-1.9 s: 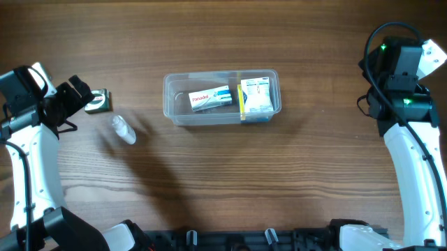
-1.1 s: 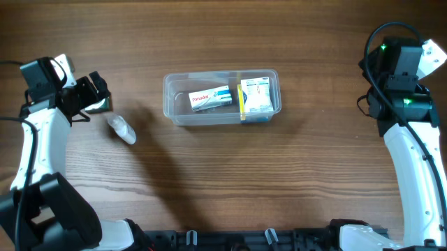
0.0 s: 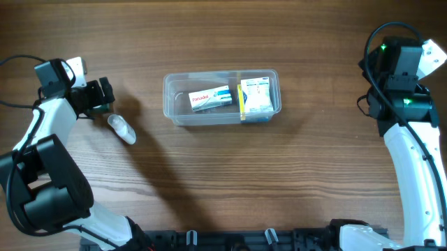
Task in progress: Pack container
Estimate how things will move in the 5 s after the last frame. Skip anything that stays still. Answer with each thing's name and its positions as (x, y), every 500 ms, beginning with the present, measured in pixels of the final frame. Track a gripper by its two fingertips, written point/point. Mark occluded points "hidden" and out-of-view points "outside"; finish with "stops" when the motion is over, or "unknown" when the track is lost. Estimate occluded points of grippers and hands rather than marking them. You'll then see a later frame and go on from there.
small dark green box with white ring: (98, 101) (98, 101) (98, 101) (98, 100) (93, 77) (130, 63) (191, 84) (210, 94) (224, 95) (231, 94) (231, 90)
clear plastic container: (222, 97) (222, 97) (222, 97) (222, 97) (222, 97) (222, 97) (222, 97) (223, 95) (224, 93) (224, 90) (225, 87)
robot's left gripper: (82, 96)/(112, 88) (84, 100)/(113, 93) (92, 105)/(111, 100) (92, 104)/(110, 99) (74, 81)/(93, 77) (130, 62)/(150, 65) (181, 82)/(198, 93) (210, 94)/(223, 109) (219, 89)/(228, 106) (220, 81)/(229, 99) (217, 75)/(227, 93)

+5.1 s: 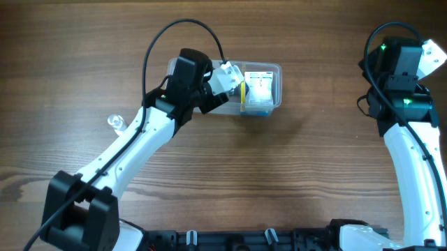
small dark green box with white ring: (230, 89) (228, 88) (230, 90) (230, 93) (228, 99) (227, 104) stops
robot's left gripper: (217, 72)/(227, 90) (216, 68)/(224, 87) (218, 66)/(225, 86) (222, 72)/(229, 91) (222, 77)/(229, 98) (222, 75)/(229, 100) (216, 65)/(229, 88) (193, 57)/(220, 76) (134, 62)/(180, 75) (111, 93)/(157, 96) (71, 104)/(115, 89)

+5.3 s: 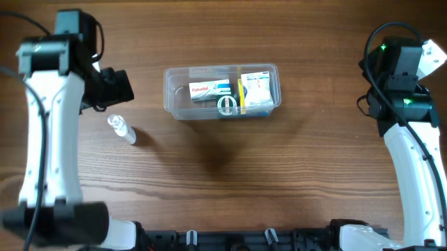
small white bottle: (122, 130) (122, 130) (122, 130) (124, 129) (126, 128) (129, 117) (157, 81) hidden hidden (181, 90) (181, 94)
robot's left gripper: (85, 111)/(126, 99) (90, 118)/(128, 104) (107, 131)/(140, 118) (120, 128)/(138, 120) (125, 123)/(131, 121) (119, 112)/(126, 109) (145, 66)/(153, 65) (175, 72)/(183, 73) (181, 86)/(189, 87) (179, 81)/(187, 81) (178, 87)/(185, 87)

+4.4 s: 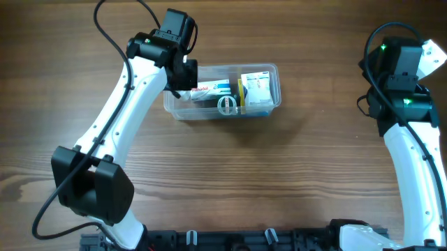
small white bottle: (181, 89) (181, 93) stops
robot's left gripper: (179, 82)/(187, 82) (177, 87)/(185, 86) (178, 94)/(186, 93) (173, 94)/(192, 92) (166, 83)/(195, 80) (117, 102)/(162, 96) (89, 147)/(139, 141) (70, 128)/(119, 116) (53, 129)/(98, 116) (65, 125)/(109, 121) (71, 123)/(115, 125)

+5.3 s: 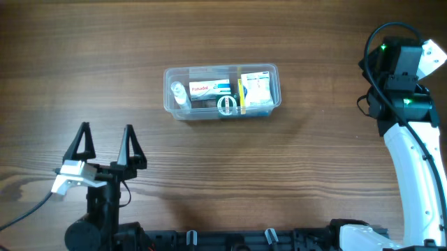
robot's left gripper: (87, 122)/(128, 124) (96, 124)/(133, 123) (102, 132)/(135, 125) (105, 138)/(138, 129) stops
robot's right gripper: (382, 55)/(411, 84) (382, 55)/(411, 84) (382, 55)/(411, 84) (382, 55)/(411, 84) (382, 55)/(411, 84) (382, 55)/(411, 84) (433, 54)/outside (409, 115)/(428, 149) (373, 119)/(387, 139) (338, 119)/(374, 123) (330, 122)/(364, 126)

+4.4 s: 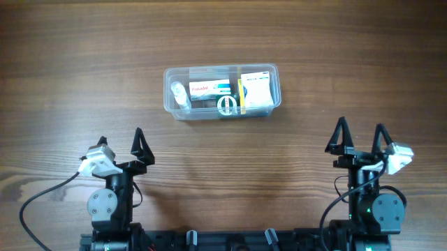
robot's right gripper: (343, 118)/(378, 124) (331, 122)/(365, 125) (326, 126)/(361, 128) (319, 128)/(358, 126) stops

